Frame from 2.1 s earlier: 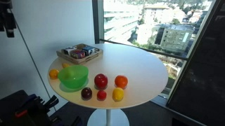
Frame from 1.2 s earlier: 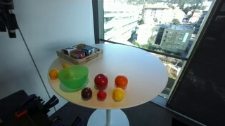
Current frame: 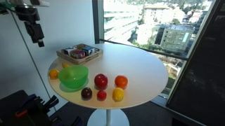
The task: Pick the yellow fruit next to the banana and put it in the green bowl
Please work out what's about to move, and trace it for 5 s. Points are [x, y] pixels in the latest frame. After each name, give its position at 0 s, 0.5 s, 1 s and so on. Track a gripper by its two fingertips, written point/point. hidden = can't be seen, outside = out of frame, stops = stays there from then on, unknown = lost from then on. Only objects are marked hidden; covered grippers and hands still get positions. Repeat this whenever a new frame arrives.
gripper: [41, 47]/[36, 44] [48, 51]/[42, 48] [52, 55]/[46, 51] [52, 57]/[46, 53] [51, 60]/[46, 56] [54, 64]/[48, 60] [55, 70]/[49, 65] [56, 73]/[51, 68] [57, 75]/[52, 70] [57, 76]/[53, 72] [57, 73]/[53, 69]

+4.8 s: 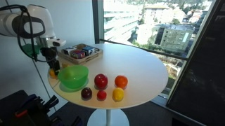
round yellow-orange fruit: [54, 73] [54, 68] [54, 63] [55, 58] [60, 58] [65, 64] [70, 69] [74, 72] [76, 75] [74, 78] [70, 80]
gripper: [57, 75]/[53, 71] [56, 71]/[52, 67] [56, 66]/[52, 62] [57, 60]/[53, 56] [61, 60]/[59, 55] [66, 66]/[64, 61] [71, 73]/[69, 67] [76, 75]/[74, 69] [77, 77]/[75, 72] [77, 78]/[74, 70] [77, 75]/[74, 68]

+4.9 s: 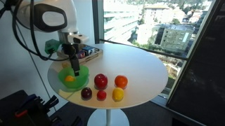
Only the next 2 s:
gripper: [77, 76]/[74, 69] [75, 72]/[71, 65] [69, 65]/[65, 60] [59, 59]/[54, 55] [46, 54]/[41, 50]

